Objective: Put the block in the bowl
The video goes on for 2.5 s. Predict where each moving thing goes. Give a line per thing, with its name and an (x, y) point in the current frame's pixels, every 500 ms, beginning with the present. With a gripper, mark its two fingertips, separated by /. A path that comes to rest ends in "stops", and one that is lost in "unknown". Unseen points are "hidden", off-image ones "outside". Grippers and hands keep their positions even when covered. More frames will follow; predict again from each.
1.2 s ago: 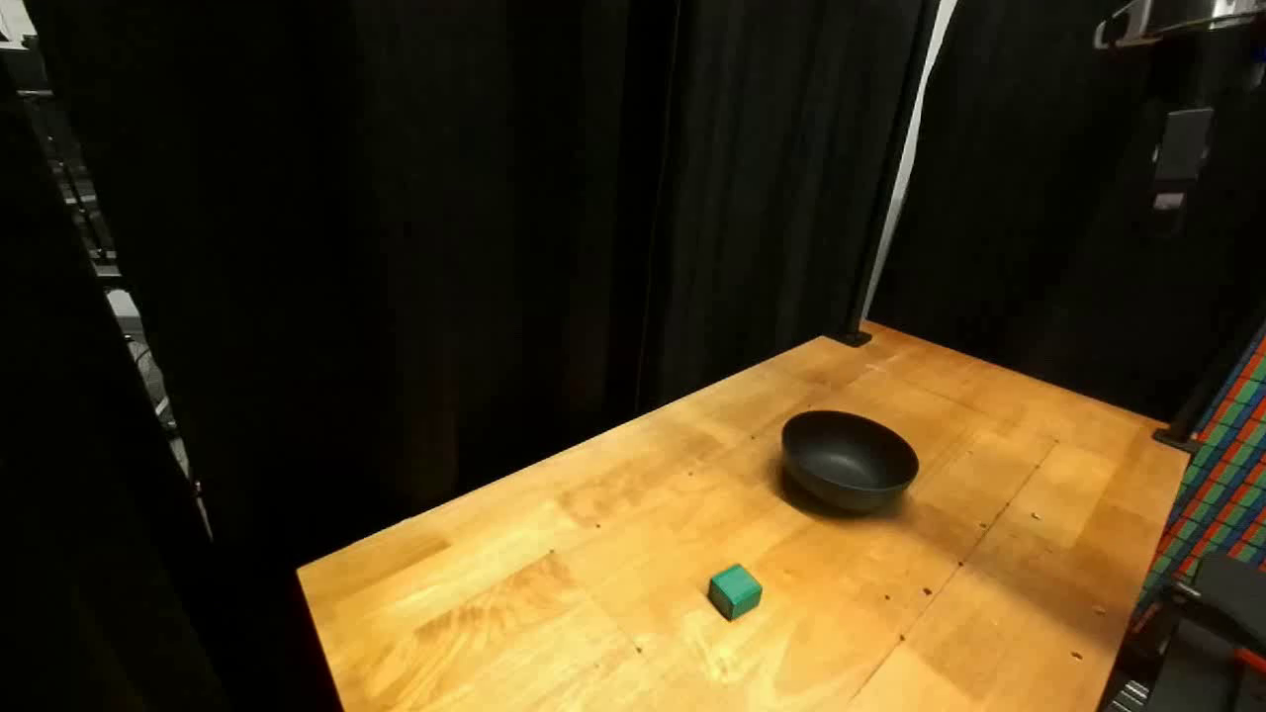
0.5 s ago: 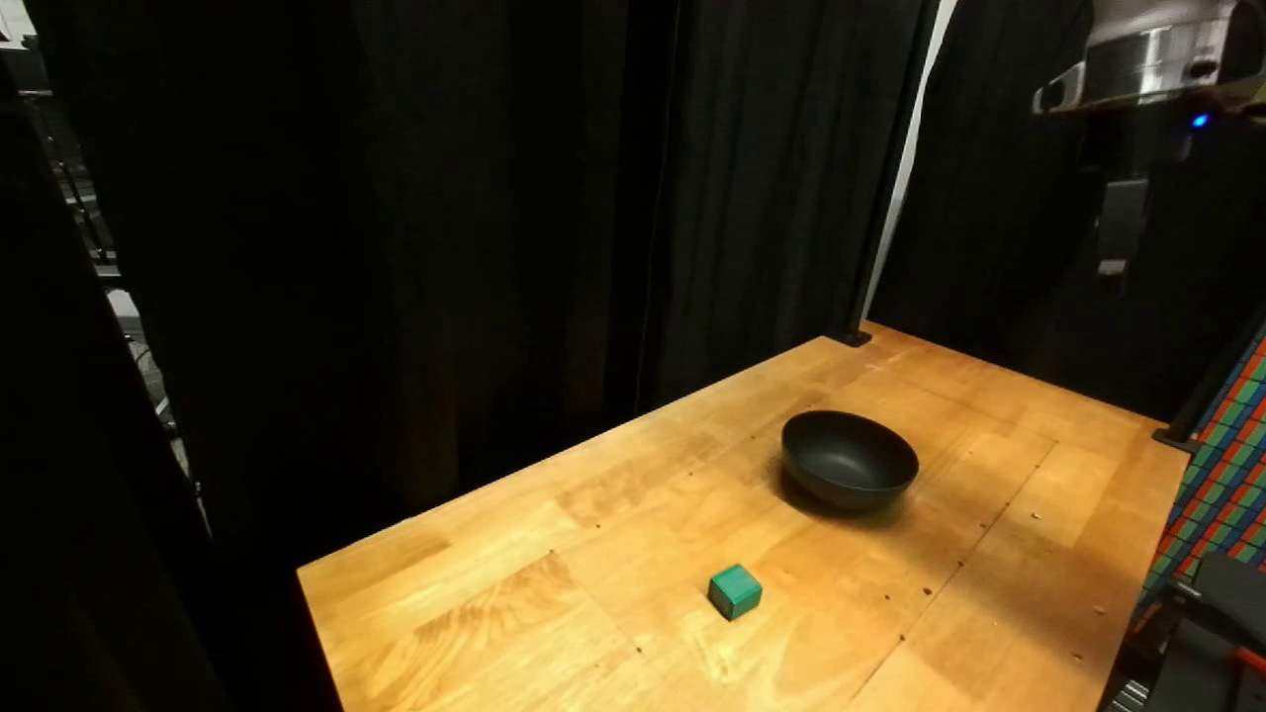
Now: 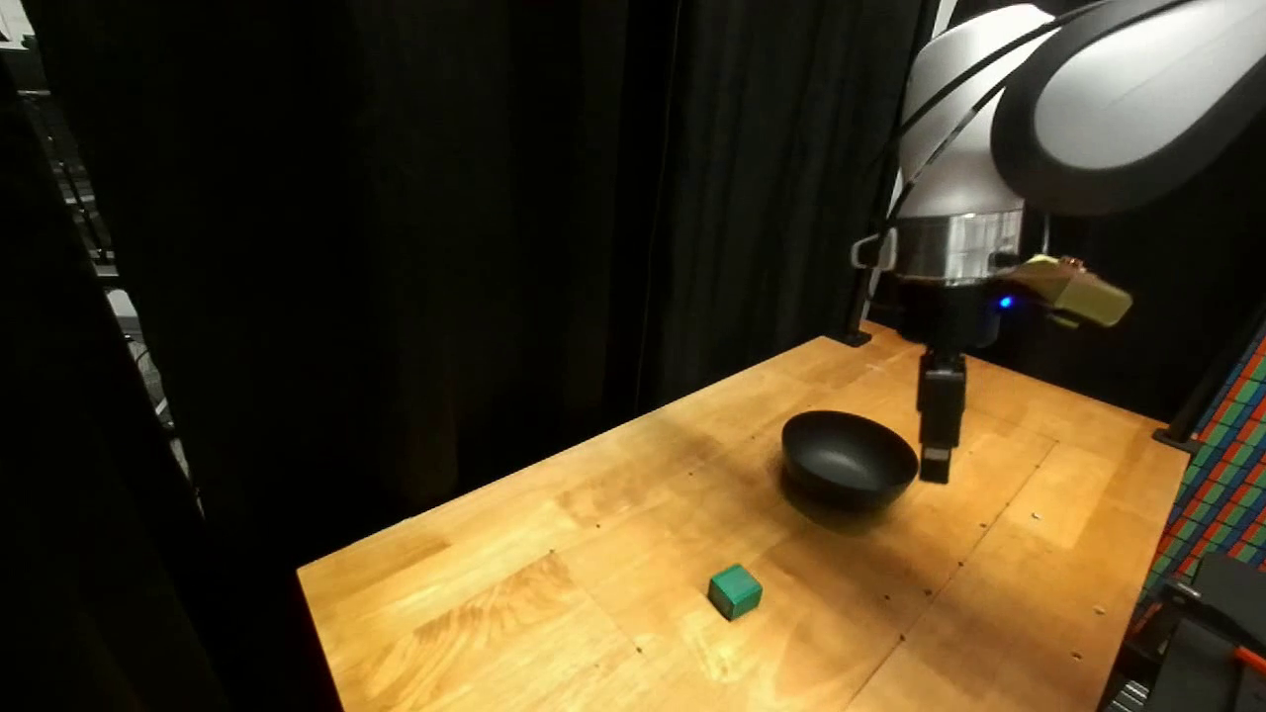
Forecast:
green block: (734, 591) (734, 591) (734, 591) (734, 591) (745, 559) (800, 438)
black robot gripper: (934, 483)/(946, 427) (804, 611)/(821, 550) (763, 614)/(787, 567) (729, 609)/(759, 576) (732, 576)/(758, 554) (790, 456)/(811, 439)

